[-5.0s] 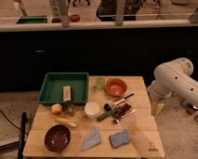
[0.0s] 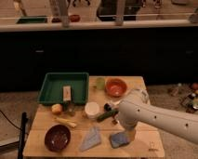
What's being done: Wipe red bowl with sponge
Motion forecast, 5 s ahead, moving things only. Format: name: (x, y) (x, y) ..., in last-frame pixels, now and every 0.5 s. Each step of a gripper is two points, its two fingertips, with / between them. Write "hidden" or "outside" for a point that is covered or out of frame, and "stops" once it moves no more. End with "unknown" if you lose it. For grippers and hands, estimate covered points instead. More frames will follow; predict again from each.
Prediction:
robot's right gripper: (131, 142)/(117, 120) (128, 146)/(114, 124) (125, 146)/(112, 125) (124, 147)/(110, 127) (125, 149)/(113, 127) (125, 150)/(115, 128) (123, 152)/(114, 129) (123, 152)/(114, 130) (123, 148)/(118, 136) (122, 143)/(121, 141) (122, 143)/(122, 141)

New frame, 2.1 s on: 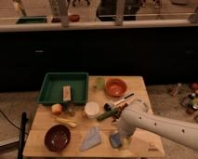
blue sponge: (120, 139) (120, 139) (120, 140) (120, 140) (120, 141) (121, 141) (121, 141) (121, 138) (121, 134) (120, 131) (120, 127)
robot's right gripper: (125, 149)/(114, 127) (124, 151)/(115, 128) (123, 152)/(114, 129) (124, 152)/(115, 130) (122, 146)/(118, 137) (122, 143)/(121, 141) (123, 144)/(122, 141) (124, 143)/(123, 141) (125, 143)/(124, 141) (126, 141)/(125, 139) (126, 137)/(125, 135)

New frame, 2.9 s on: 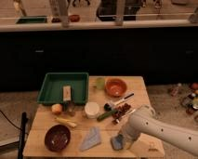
blue sponge: (121, 142) (121, 139) (121, 135) (120, 132) (120, 128) (120, 125) (120, 121) (120, 118) (120, 114) (120, 111) (120, 107)
robot's right gripper: (122, 143)/(122, 141) (123, 143)/(122, 141) (125, 143)/(124, 141) (125, 142)/(125, 139) (126, 138)/(126, 136) (127, 134)/(126, 132) (127, 129)/(126, 127) (126, 122)/(125, 120) (126, 118)/(125, 116) (125, 115)/(125, 112) (122, 110)/(122, 107)

